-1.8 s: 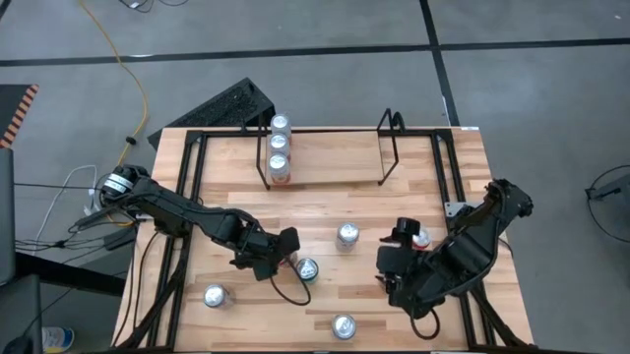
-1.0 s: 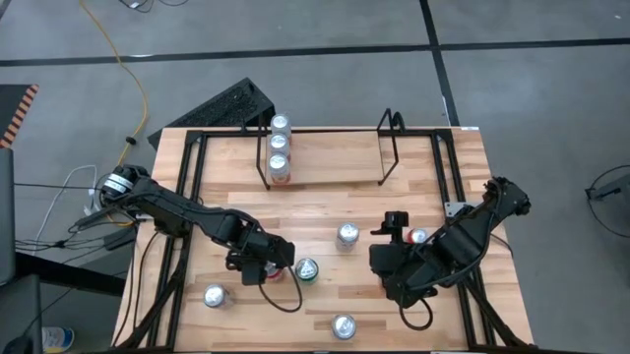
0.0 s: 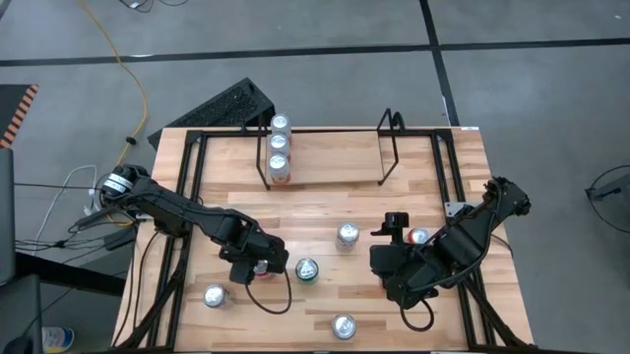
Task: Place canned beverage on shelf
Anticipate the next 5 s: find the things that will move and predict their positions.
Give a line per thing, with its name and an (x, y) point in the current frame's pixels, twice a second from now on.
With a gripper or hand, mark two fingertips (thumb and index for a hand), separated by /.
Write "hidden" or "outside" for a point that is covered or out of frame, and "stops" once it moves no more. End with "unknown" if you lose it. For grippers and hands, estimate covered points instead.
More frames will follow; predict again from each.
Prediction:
robot's left gripper: (275, 268)/(252, 264) (281, 268)/(256, 266) (286, 275)/(261, 276) (282, 280)/(256, 281) (288, 283)/(262, 287) (292, 284)/(267, 287) (296, 280)/(271, 290) (300, 278)/(276, 291) (304, 255)/(282, 273) (307, 213)/(293, 239) (305, 220)/(297, 254)
robot's right gripper: (373, 267)/(373, 235) (373, 267)/(373, 235) (373, 267)/(373, 235) (372, 265)/(373, 233) (372, 265)/(373, 233) (370, 266)/(371, 234) (367, 269)/(368, 236) (370, 271)/(365, 239) (366, 275)/(361, 242) stops

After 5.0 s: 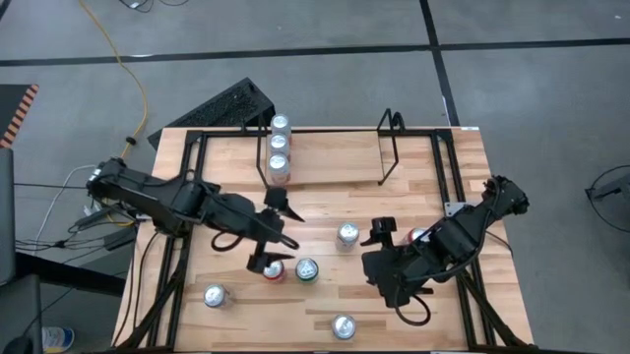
robot's left gripper: (305, 220)/(297, 254) (321, 232)/(318, 264) (318, 219)/(310, 252) (311, 189)/(302, 227) (291, 214)/(276, 248) (305, 219)/(283, 253) (289, 214)/(276, 246) (271, 235)/(260, 268) (277, 250)/(264, 279) (287, 256)/(273, 283) (288, 260)/(272, 285)
robot's right gripper: (367, 279)/(362, 246) (364, 277)/(358, 245) (364, 277)/(359, 244) (359, 241)/(354, 204) (468, 280)/(428, 242) (488, 262)/(453, 219) (492, 200)/(468, 164) (454, 206)/(439, 177) (451, 208)/(436, 181) stops

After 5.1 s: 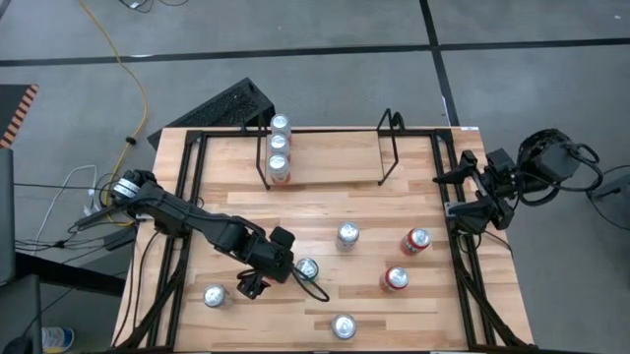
red soda can: (271, 270) hidden hidden hidden hidden (276, 260) (292, 220) (310, 188) (314, 171) (312, 167) (310, 165)
robot's left gripper: (288, 259)/(272, 284) (282, 263)/(266, 287) (284, 261)/(265, 283) (285, 258)/(265, 278) (282, 267)/(266, 277) (285, 254)/(267, 262) (298, 218)/(280, 224) (314, 184)/(297, 189) (319, 167)/(303, 173) (319, 159)/(303, 165) (316, 160)/(301, 168)
robot's right gripper: (449, 210)/(435, 184) (449, 210)/(435, 184) (449, 210)/(435, 184) (449, 210)/(435, 184) (448, 210)/(435, 184) (447, 208)/(434, 181) (447, 207)/(434, 180) (443, 200)/(434, 174) (440, 190)/(435, 165) stops

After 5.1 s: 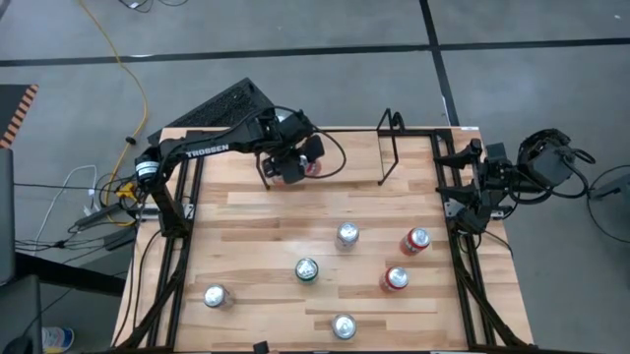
robot's left gripper: (314, 161)/(298, 168) (311, 165)/(295, 172) (316, 166)/(299, 175) (316, 163)/(298, 171) (318, 161)/(300, 170) (322, 156)/(303, 168) (336, 119)/(323, 139) (302, 89)/(303, 124) (257, 102)/(250, 140) (249, 113)/(241, 149) (249, 116)/(241, 152)
robot's right gripper: (436, 189)/(435, 163) (436, 189)/(435, 162) (436, 189)/(435, 162) (436, 189)/(435, 162) (436, 189)/(435, 162) (436, 189)/(435, 162) (433, 179)/(437, 153) (417, 153)/(436, 134) (354, 169)/(363, 145) (316, 165)/(325, 144) (309, 171)/(317, 152)

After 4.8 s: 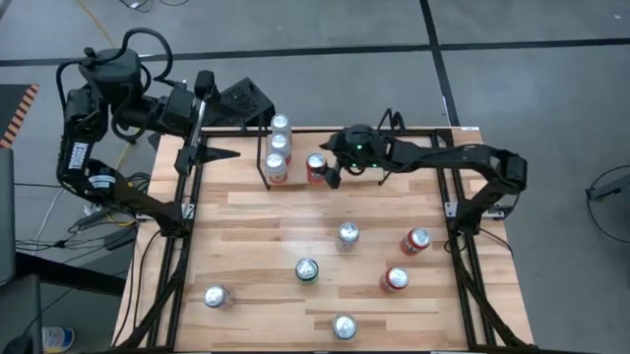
red soda can: (316, 168) (316, 162) (316, 155) (313, 141) (308, 122) (307, 121) (305, 128) stops
hand on the right: outside outside outside outside (334, 351)/(344, 343) (331, 346)/(342, 337) (332, 340)/(341, 333) (330, 336)/(339, 331) (330, 334)/(338, 329) stops
robot's right gripper: (311, 167)/(319, 148) (308, 173)/(316, 154) (311, 163)/(318, 153) (308, 136)/(316, 126) (302, 121)/(311, 110) (301, 121)/(310, 110) (300, 123)/(308, 112) stops

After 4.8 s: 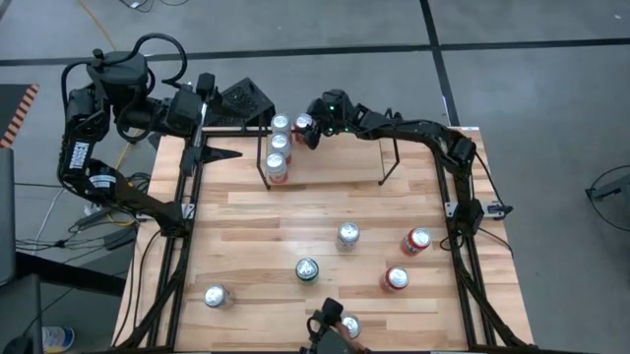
red soda can: (394, 280) (394, 280) (394, 280) (394, 280) (394, 280) (394, 280) (394, 280) (393, 280) (391, 279) (386, 276) (375, 265)
robot's left gripper: (249, 116)/(243, 150) (249, 116)/(243, 150) (249, 116)/(243, 150) (247, 118)/(244, 151) (265, 144)/(257, 173) (302, 166)/(286, 193) (338, 201)/(316, 221) (368, 215)/(349, 241) (381, 216)/(364, 246) (382, 214)/(366, 243) (377, 212)/(361, 237)
robot's right gripper: (298, 127)/(305, 116) (296, 131)/(304, 118) (295, 130)/(305, 114) (311, 123)/(318, 106) (363, 187)/(366, 170) (400, 241)/(411, 225) (402, 288)/(413, 270) (407, 285)/(420, 268) (397, 295)/(410, 279) (381, 286)/(393, 271) (367, 274)/(380, 262)

